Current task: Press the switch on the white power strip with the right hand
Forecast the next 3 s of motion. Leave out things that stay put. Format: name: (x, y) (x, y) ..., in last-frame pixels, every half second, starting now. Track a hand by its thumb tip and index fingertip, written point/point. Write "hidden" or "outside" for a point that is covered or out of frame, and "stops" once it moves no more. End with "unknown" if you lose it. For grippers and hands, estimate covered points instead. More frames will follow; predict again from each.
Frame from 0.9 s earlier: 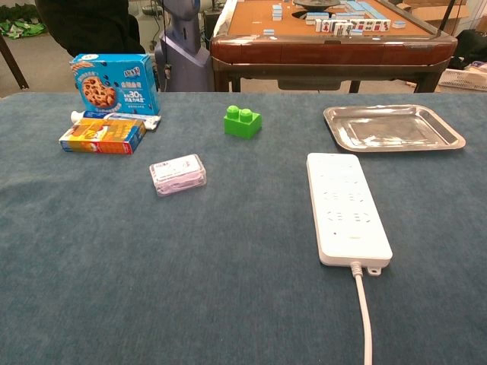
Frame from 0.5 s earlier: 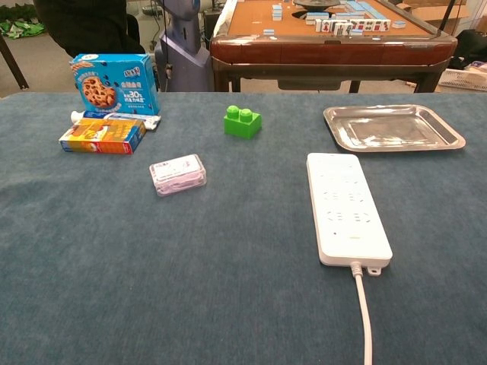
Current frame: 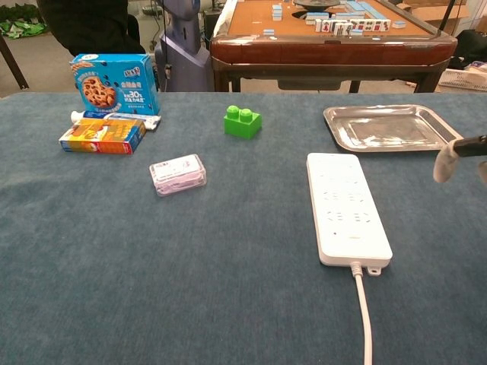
five-fingered robot hand: (481, 166)/(440, 179) (404, 200)/(377, 216) (391, 210)/(360, 224) (385, 216)/(355, 230) (381, 219)/(352, 235) (385, 210)/(350, 222) (447, 143)/(427, 150)

